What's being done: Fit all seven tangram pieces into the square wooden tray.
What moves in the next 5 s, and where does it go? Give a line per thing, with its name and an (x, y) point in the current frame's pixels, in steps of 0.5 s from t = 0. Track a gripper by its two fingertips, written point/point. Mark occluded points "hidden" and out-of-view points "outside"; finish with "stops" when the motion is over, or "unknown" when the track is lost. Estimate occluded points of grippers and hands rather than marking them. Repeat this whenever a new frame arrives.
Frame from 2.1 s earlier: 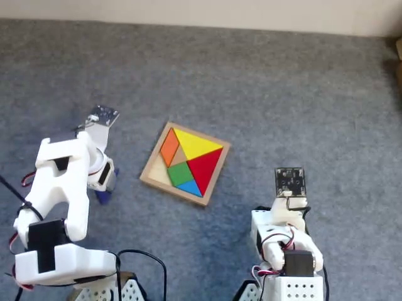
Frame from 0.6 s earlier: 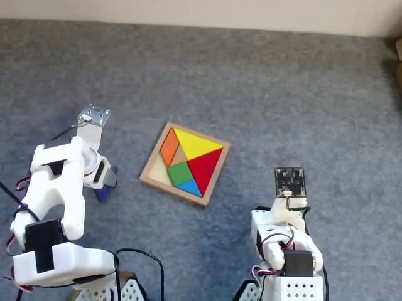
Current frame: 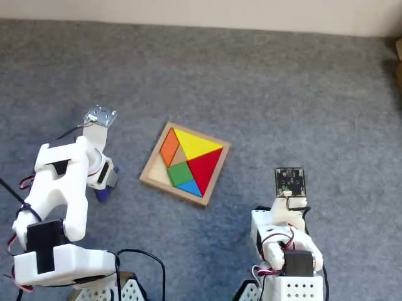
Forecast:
purple triangle tangram piece: (104, 185) (107, 208) (111, 231) (111, 236) (111, 236) (105, 224) (88, 214) stops
left gripper: (94, 180)/(114, 187) (89, 185)/(103, 190) (83, 190)/(91, 194) (94, 222)/(109, 239) (100, 232)/(115, 249) (96, 223)/(108, 237) (79, 204)/(87, 211) (73, 193)/(82, 199) (68, 199)/(82, 209) (74, 214)/(98, 228) (74, 212)/(98, 224)

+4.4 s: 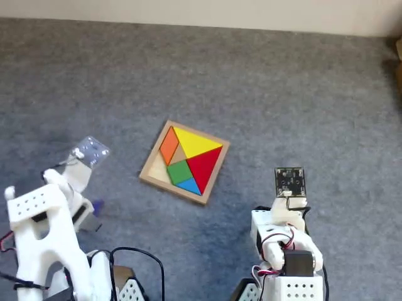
purple triangle tangram piece: (88, 213) (88, 213) (88, 213) (88, 213) (89, 213) (90, 210) (90, 202) (89, 198) stops
left gripper: (73, 214)/(98, 229) (74, 213)/(98, 224) (75, 211)/(98, 220) (75, 209)/(97, 216) (68, 216)/(89, 229) (71, 219)/(86, 232) (74, 203)/(85, 210) (72, 192)/(97, 197) (72, 192)/(111, 198) (75, 193)/(111, 198) (83, 187)/(114, 193)

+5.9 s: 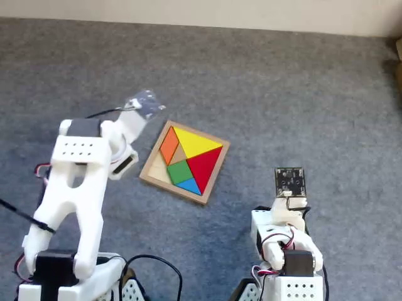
left gripper: (113, 159)/(124, 169) (134, 155)/(148, 167) (154, 150)/(171, 165) (129, 162)/(142, 172) (119, 171)/(130, 179) (133, 176)/(160, 191) (138, 173)/(163, 186) (130, 161)/(155, 169) (136, 150)/(164, 155) (146, 145)/(176, 148) (153, 147)/(182, 154)

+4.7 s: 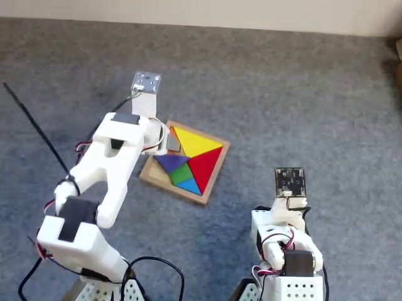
purple triangle tangram piece: (171, 161) (170, 164) (166, 167) (162, 168) stops
left gripper: (150, 144)/(180, 148) (156, 150)/(184, 157) (154, 156)/(181, 166) (148, 158)/(176, 167) (142, 159)/(169, 166) (137, 157)/(165, 164) (132, 158)/(161, 163) (126, 157)/(160, 160) (117, 148)/(153, 150) (113, 140)/(135, 142) (111, 142)/(116, 141)

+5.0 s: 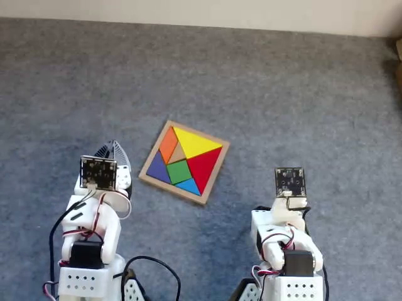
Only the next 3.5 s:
left gripper: (111, 142)/(116, 141) (118, 168)/(124, 169) (118, 188)/(125, 189) (118, 203)/(124, 205) (118, 206)/(124, 208) stops
right gripper: (279, 212)/(285, 212) (279, 212)/(285, 212) (275, 213)/(281, 213) (271, 214)/(278, 213) stops

